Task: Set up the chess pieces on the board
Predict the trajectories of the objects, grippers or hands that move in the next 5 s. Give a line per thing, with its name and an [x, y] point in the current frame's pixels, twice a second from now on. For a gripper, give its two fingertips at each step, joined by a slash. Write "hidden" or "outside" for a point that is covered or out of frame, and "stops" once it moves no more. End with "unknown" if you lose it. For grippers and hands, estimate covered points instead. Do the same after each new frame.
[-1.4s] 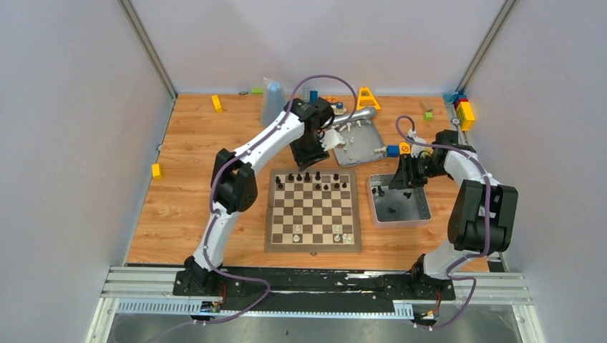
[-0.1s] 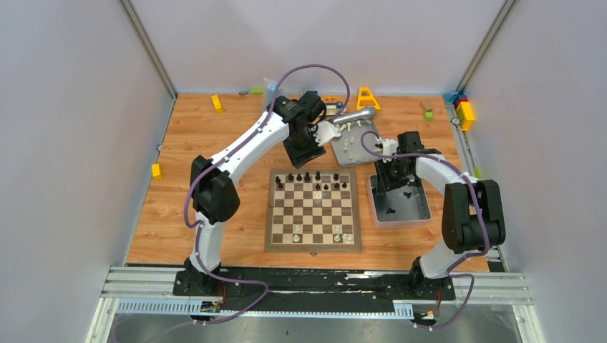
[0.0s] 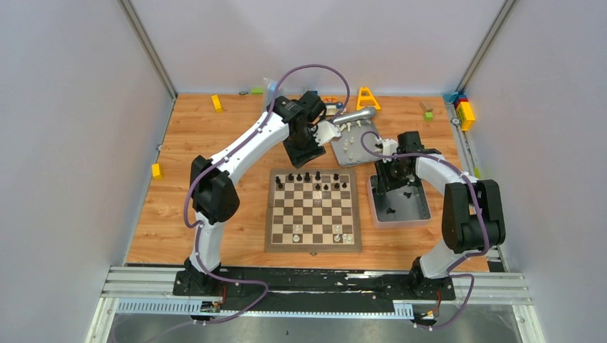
black chess bishop: hidden hidden hidden [364, 172] [354, 176] [353, 177] [353, 178] [352, 178] [352, 178] hidden hidden
robot's left gripper: [294, 155]/[300, 168] [294, 155]/[300, 168] [300, 149]/[307, 162] [330, 158]/[331, 172] [349, 168]/[345, 183] [352, 170]/[349, 183] [353, 174]/[351, 181] [353, 177]/[352, 180] [351, 179]/[351, 181] [329, 182]/[329, 183] [295, 185]/[295, 186]
robot's right gripper: [379, 191]/[385, 188] [380, 192]/[385, 191] [387, 182]/[391, 180] [365, 177]/[367, 175] [356, 180]/[356, 177] [354, 182]/[355, 179] [354, 182]/[355, 179] [354, 182]/[355, 180] [354, 184]/[355, 179] [360, 182]/[363, 175] [369, 176]/[376, 170]

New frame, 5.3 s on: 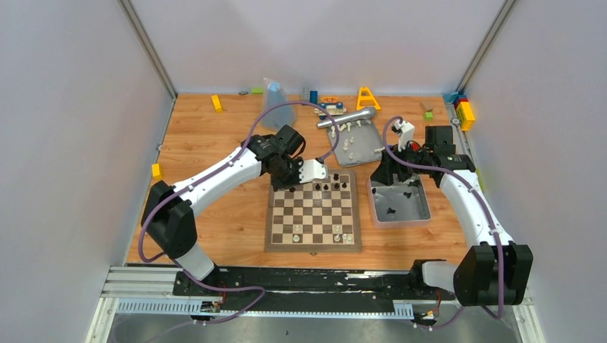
black chess bishop: hidden [306, 170] [318, 164] hidden hidden [326, 175] stops
robot's left gripper: [288, 187]/[288, 188] [292, 182]/[292, 183] [317, 157]/[318, 158] [324, 168]/[324, 170] [324, 172]/[324, 173] [326, 174]/[326, 175] [325, 174]/[325, 175] [325, 174]/[325, 176] [325, 173]/[325, 179] [326, 169]/[326, 178] [324, 149]/[326, 160]
robot's right gripper: [371, 177]/[383, 170] [376, 176]/[392, 169] [383, 175]/[401, 169] [396, 171]/[416, 168] [397, 171]/[417, 168] [396, 171]/[416, 168] [396, 171]/[416, 168] [396, 172]/[416, 168] [396, 172]/[416, 169] [396, 176]/[416, 173] [399, 192]/[415, 185]

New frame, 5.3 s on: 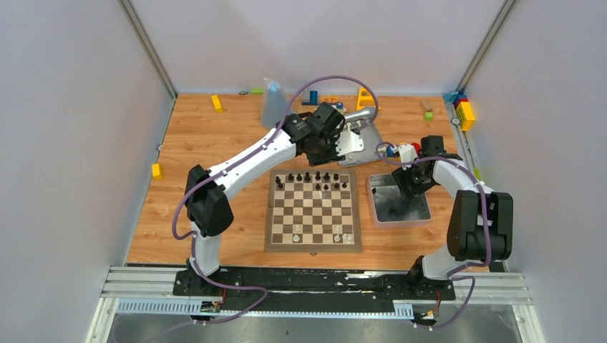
black chess pawn: [407, 194] [411, 197] [413, 196] [400, 190] [375, 172] [366, 173] [365, 174] stops
robot's left gripper: [321, 151]/[322, 162] [320, 153]/[321, 164] [319, 153]/[321, 164] [323, 151]/[325, 162] [349, 155]/[350, 173] [363, 166]/[360, 180] [364, 170]/[361, 182] [365, 171]/[363, 179] [365, 173]/[364, 178] [364, 178]/[364, 178] [358, 175]/[358, 175]
robot's right gripper: [403, 197]/[415, 190] [407, 198]/[414, 194] [411, 196]/[414, 194] [401, 192]/[404, 190] [374, 174]/[375, 172] [366, 175]/[367, 173] [366, 176]/[366, 174] [366, 178]/[366, 176] [364, 179]/[365, 177] [364, 179]/[365, 178] [364, 184]/[368, 179]

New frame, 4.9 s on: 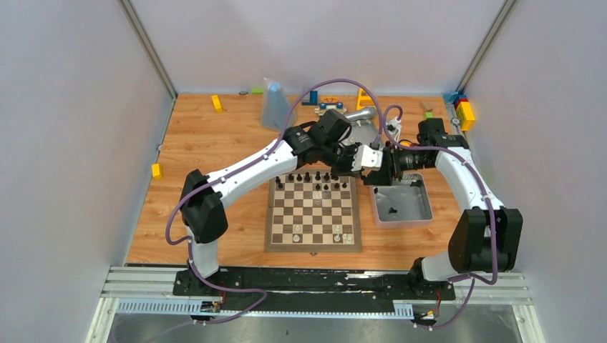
black chess pawn: [361, 175] hidden hidden [307, 186] stops
robot's left gripper: [361, 177]/[361, 177] [327, 179]/[327, 179] [310, 183]/[310, 183] [307, 187]/[307, 187] [307, 185]/[307, 185] [307, 184]/[307, 187] [307, 182]/[307, 188] [303, 163]/[304, 172] [297, 155]/[299, 165] stops
robot's right gripper: [364, 182]/[367, 177] [373, 187]/[378, 181] [372, 190]/[378, 184] [372, 191]/[378, 185] [372, 192]/[378, 186] [372, 192]/[378, 187] [378, 190]/[385, 184] [395, 187]/[406, 181] [384, 190]/[393, 183] [375, 190]/[382, 184] [375, 190]/[379, 186]

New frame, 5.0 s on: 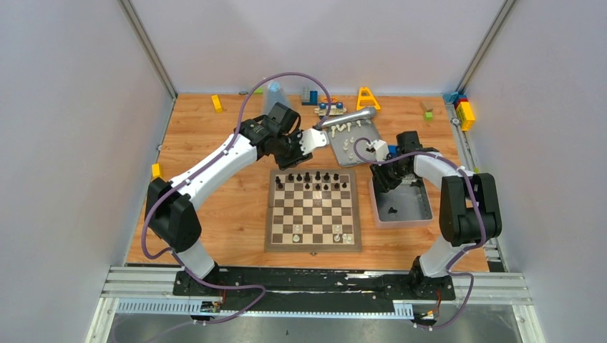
black chess pawn: [377, 190] [377, 189] hidden hidden hidden hidden hidden hidden [299, 187] stops
robot's left gripper: [293, 156]/[295, 166] [290, 157]/[293, 167] [274, 150]/[279, 159] [228, 143]/[243, 153] [208, 142]/[230, 152] [210, 142]/[231, 153] [212, 143]/[233, 154] [218, 151]/[238, 162] [232, 154]/[246, 164] [265, 159]/[272, 168] [276, 167]/[281, 173]
robot's right gripper: [375, 190]/[379, 187] [378, 188]/[380, 187] [378, 176]/[379, 175] [317, 176]/[317, 174] [300, 186]/[300, 184] [300, 187]/[300, 185] [300, 188]/[301, 186] [299, 191]/[301, 184] [295, 185]/[298, 175] [314, 172]/[318, 164] [336, 172]/[340, 165]

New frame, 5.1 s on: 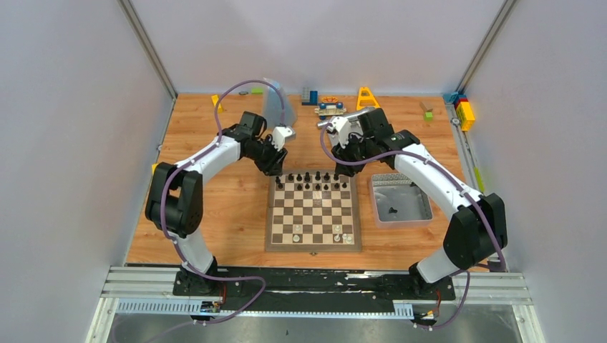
robot's left gripper: [277, 168]/[282, 174] [278, 174]/[282, 179] [280, 175]/[281, 176] [282, 175]/[284, 176] [280, 172]/[285, 179] [277, 155]/[284, 165] [274, 153]/[282, 163] stops
robot's right gripper: [336, 172]/[340, 166] [336, 173]/[340, 168] [337, 174]/[341, 169] [337, 175]/[341, 169] [347, 175]/[352, 170] [391, 181]/[400, 175] [405, 189]/[411, 181] [410, 187]/[414, 179] [412, 187]/[415, 179] [412, 183]/[414, 181] [401, 187]/[402, 185]

